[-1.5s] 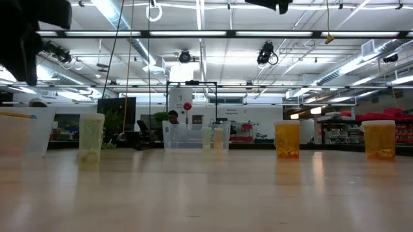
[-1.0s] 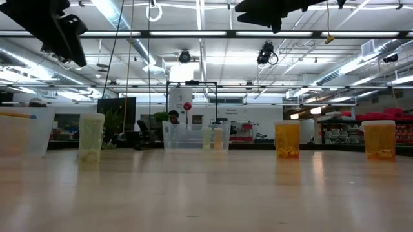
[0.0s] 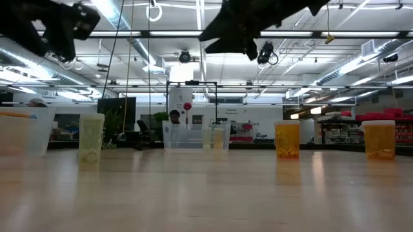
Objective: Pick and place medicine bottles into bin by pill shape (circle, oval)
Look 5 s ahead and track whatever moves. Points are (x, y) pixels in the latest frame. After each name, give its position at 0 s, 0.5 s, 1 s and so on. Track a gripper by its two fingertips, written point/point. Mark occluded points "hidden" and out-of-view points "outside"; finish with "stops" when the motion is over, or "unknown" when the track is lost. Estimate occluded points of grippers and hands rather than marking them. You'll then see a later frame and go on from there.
robot's left gripper: (73, 61)/(46, 57) (34, 84)/outside (41, 102)/(15, 97) (75, 123)/(60, 121) (92, 137)/(65, 136) (103, 134)/(82, 133) (102, 133)/(88, 132) stops
robot's right gripper: (198, 40)/(205, 52) (182, 39)/(189, 50) (175, 36)/(182, 49) (166, 36)/(174, 50) (162, 24)/(170, 38) (162, 24)/(170, 38) (163, 28)/(171, 41) (165, 33)/(174, 46) (166, 37)/(175, 50) (167, 38)/(176, 51) (168, 41)/(177, 54)

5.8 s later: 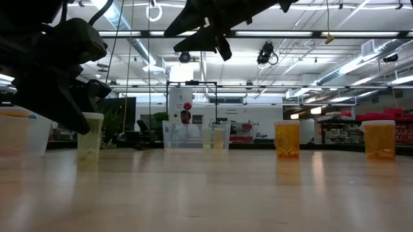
pale yellow pill bottle: (90, 137) (90, 137) (90, 137) (101, 135) (140, 115) (185, 91) (190, 107) (186, 126) (183, 131) (184, 132) (190, 132)
robot's left gripper: (100, 134)/(87, 133) (100, 134)/(87, 133) (100, 134)/(87, 133) (109, 133)/(99, 131) (157, 104)/(157, 100) (186, 85)/(190, 83) (192, 106)/(196, 105) (186, 123)/(191, 123) (180, 129)/(186, 128) (182, 132)/(187, 131) (189, 128)/(194, 128)
robot's right gripper: (166, 36)/(174, 50) (166, 36)/(174, 49) (166, 37)/(175, 50) (181, 39)/(187, 49) (240, 64)/(240, 69) (272, 75)/(268, 83) (293, 80)/(285, 88) (309, 88)/(299, 95) (312, 88)/(302, 96) (311, 89)/(301, 96) (309, 89)/(299, 97)

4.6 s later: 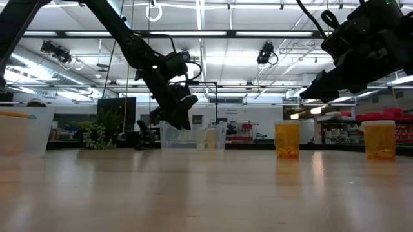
robot's left gripper: (183, 131)/(189, 130) (190, 128)/(195, 127) (185, 130)/(190, 130) (185, 130)/(190, 130) (185, 130)/(190, 130) (189, 127)/(194, 127) (189, 135)/(194, 135) (185, 138)/(192, 138) (182, 130)/(190, 130) (190, 112)/(196, 113) (195, 108)/(199, 108)
robot's right gripper: (310, 89)/(300, 97) (309, 89)/(299, 97) (309, 89)/(299, 97) (309, 89)/(299, 97) (309, 89)/(299, 97) (307, 90)/(298, 97) (308, 90)/(298, 98) (308, 90)/(299, 98) (308, 90)/(299, 98) (305, 90)/(297, 98) (319, 66)/(306, 77)

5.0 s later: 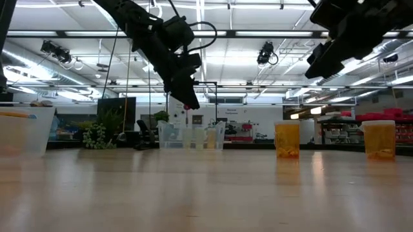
robot's left gripper: (195, 108)/(199, 108) (197, 110)/(197, 107) (194, 108)/(193, 103) (198, 96)/(197, 87) (194, 91)/(191, 79) (185, 94)/(181, 82) (186, 96)/(182, 84) (183, 98)/(180, 87) stops
robot's right gripper: (319, 66)/(306, 77) (358, 64)/(338, 76) outside/(402, 66) outside outside outside outside outside outside outside outside

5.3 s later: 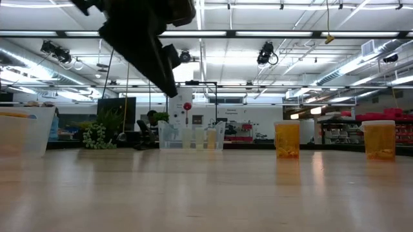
pale yellow pill bottle: hidden hidden (310, 113) (270, 127) (256, 140) stops
robot's left gripper: (173, 97)/(163, 86) (141, 125)/(124, 120) (152, 124)/(138, 121) (130, 133)/(117, 131) (130, 133)/(118, 130) (174, 111)/(168, 106) (190, 106)/(187, 98) (221, 92)/(222, 77) (236, 88)/(243, 73) (210, 100)/(208, 90) (237, 103)/(240, 93)
robot's right gripper: outside (404, 113)/(384, 116) (296, 113)/(289, 114) (258, 144)/(252, 143) (253, 146)/(244, 143) (265, 114)/(251, 114) (298, 80)/(283, 86) (322, 88)/(306, 94) (328, 51)/(315, 62) (331, 45)/(317, 56) (316, 64)/(306, 65)

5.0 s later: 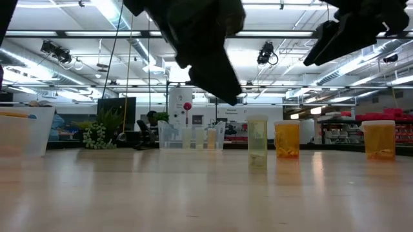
pale yellow pill bottle: (257, 141) (257, 141) (257, 141) (256, 139) (251, 130) (245, 117) (229, 111) (208, 108) (188, 106) (179, 116) (177, 129)
robot's left gripper: (237, 103)/(240, 93) (261, 112)/(265, 107) (263, 113)/(265, 110) (265, 128)/(266, 129) (265, 129)/(266, 129) (251, 108)/(253, 106) (234, 105)/(236, 105) (211, 94)/(213, 93) (188, 104)/(191, 103) (179, 114)/(182, 114) (175, 125)/(179, 126)
robot's right gripper: (316, 64)/(306, 65) (321, 56)/(312, 61) (321, 62)/(312, 66) (321, 62)/(312, 67) (321, 62)/(312, 67) (318, 62)/(312, 67) (320, 68)/(314, 71) stops

